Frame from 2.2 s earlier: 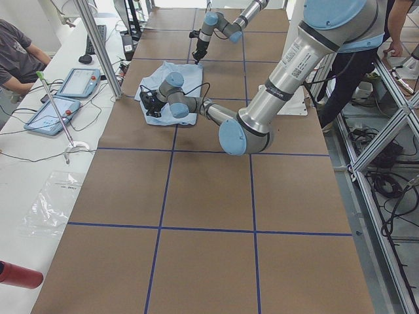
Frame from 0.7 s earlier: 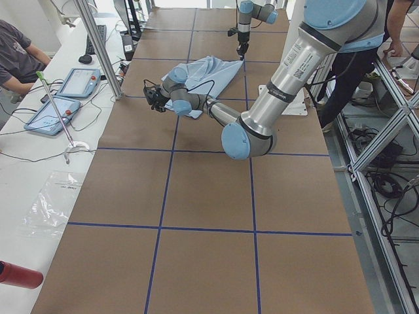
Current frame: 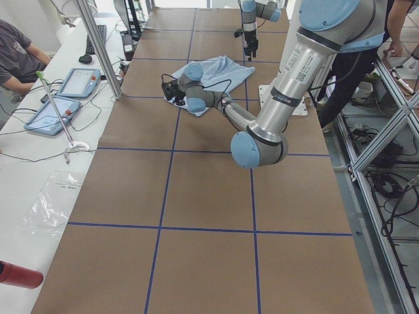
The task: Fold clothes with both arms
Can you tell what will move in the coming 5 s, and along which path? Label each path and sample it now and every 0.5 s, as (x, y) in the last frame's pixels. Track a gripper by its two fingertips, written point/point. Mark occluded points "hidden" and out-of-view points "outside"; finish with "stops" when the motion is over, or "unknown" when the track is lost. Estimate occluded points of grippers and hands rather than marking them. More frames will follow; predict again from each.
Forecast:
light blue shirt: (205, 83) (205, 83) (205, 83) (205, 83) (205, 83) (204, 84) (203, 84) (201, 85) (194, 90) (184, 97) (178, 101)
robot's left gripper: (174, 102)/(172, 99) (198, 109)/(194, 104) (207, 115)/(203, 108) (209, 113)/(205, 107) (209, 112)/(205, 106) (206, 112)/(203, 106) (205, 112)/(202, 107) (195, 109)/(195, 109) (166, 109)/(166, 109) (142, 110)/(142, 110) (146, 107)/(145, 101)
robot's right gripper: (250, 61)/(253, 58) (224, 52)/(232, 49) (214, 52)/(221, 49) (212, 52)/(219, 49) (212, 52)/(219, 49) (212, 52)/(219, 49) (211, 52)/(219, 49) (211, 53)/(219, 50) (211, 53)/(219, 50) (211, 52)/(218, 49) (208, 56)/(215, 53)

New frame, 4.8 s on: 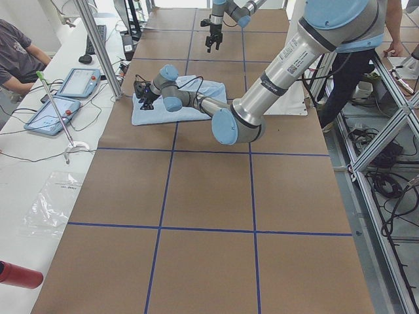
robot's left gripper: (142, 110)/(141, 104) (156, 106)/(155, 100) (163, 109)/(162, 103) (165, 114)/(165, 107) (165, 114)/(165, 107) (165, 114)/(165, 107) (165, 111)/(165, 104) (165, 109)/(165, 102) (168, 107)/(168, 100) stops
robot's right gripper: (209, 54)/(217, 51) (209, 65)/(216, 62) (214, 82)/(214, 74) (213, 92)/(208, 83) (212, 94)/(206, 85) (212, 92)/(206, 83) (211, 80)/(205, 72) (213, 75)/(207, 66) (206, 82)/(201, 73) (202, 88)/(197, 78) (200, 87)/(195, 77)

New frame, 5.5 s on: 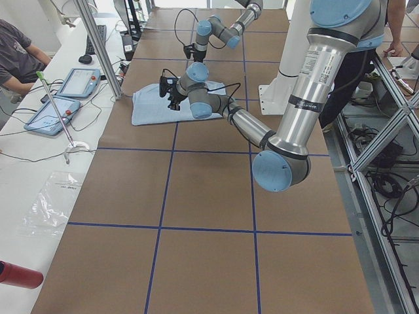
light blue shirt: (178, 101) (178, 101) (178, 101) (178, 101) (178, 101) (178, 101) (179, 101) (182, 101) (185, 100) stops
robot's left gripper: (169, 107)/(169, 100) (169, 107)/(169, 100) (169, 107)/(169, 100) (169, 108)/(169, 101) (169, 108)/(169, 101) (169, 108)/(169, 101) (169, 108)/(169, 101) (171, 107)/(170, 100) (195, 104)/(192, 97) (223, 112)/(216, 99) (237, 119)/(230, 106)
robot's right gripper: (199, 76)/(195, 67) (201, 73)/(198, 64) (208, 82)/(212, 75) (215, 86)/(223, 82) (216, 86)/(225, 83) (217, 87)/(224, 84) (220, 86)/(221, 86) (222, 85)/(222, 85) (228, 84)/(228, 84) stops

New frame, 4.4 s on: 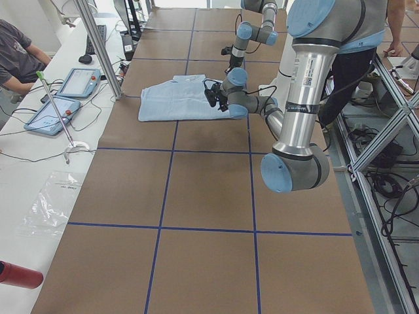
light blue shirt: (187, 99) (188, 99) (188, 99) (189, 99) (189, 99) (189, 99) (187, 99) (184, 98) (181, 97) (177, 97) (173, 97)
robot's left gripper: (217, 108)/(212, 97) (235, 118)/(228, 105) (239, 119)/(232, 108) (238, 118)/(233, 111) (236, 116)/(234, 113) (234, 113)/(234, 113) (236, 99)/(236, 99) (222, 89)/(221, 89) (191, 94)/(191, 94) (169, 100)/(169, 100) (155, 106)/(155, 106)
robot's right gripper: (229, 83)/(230, 83) (230, 83)/(230, 83) (230, 83)/(230, 83) (230, 83)/(230, 83) (230, 83)/(230, 83) (230, 82)/(230, 82) (233, 75)/(233, 75) (220, 66)/(220, 66) (197, 68)/(197, 68) (176, 74)/(176, 74) (165, 76)/(165, 76)

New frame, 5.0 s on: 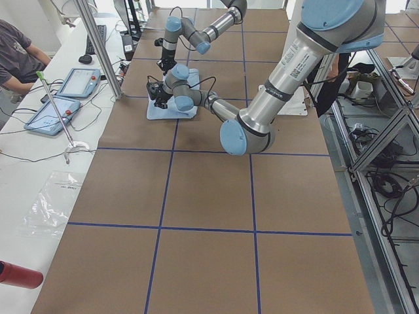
robot's left gripper: (156, 105)/(156, 105) (151, 108)/(151, 108) (150, 111)/(150, 110) (148, 116)/(145, 103) (149, 120)/(150, 106) (141, 142)/(148, 127) (126, 174)/(140, 159) (118, 196)/(136, 179) (127, 200)/(144, 182) (128, 198)/(143, 179) (132, 198)/(146, 179)
robot's right gripper: (165, 76)/(165, 76) (160, 78)/(160, 78) (158, 80)/(160, 80) (152, 77)/(161, 74) (159, 65)/(167, 60) (167, 40)/(171, 34) (179, 21)/(180, 15) (186, 10)/(187, 5) (191, 10)/(192, 5) (194, 13)/(194, 8) (196, 11)/(195, 6)

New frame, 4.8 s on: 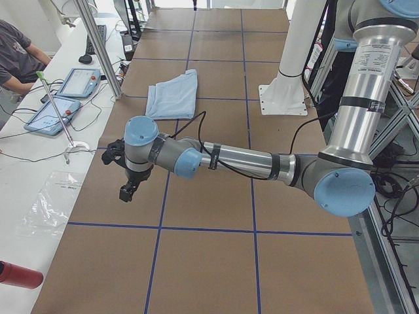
robot's left gripper: (129, 199)/(144, 180) (134, 198)/(148, 179) (137, 199)/(151, 179) (144, 202)/(158, 182) stops

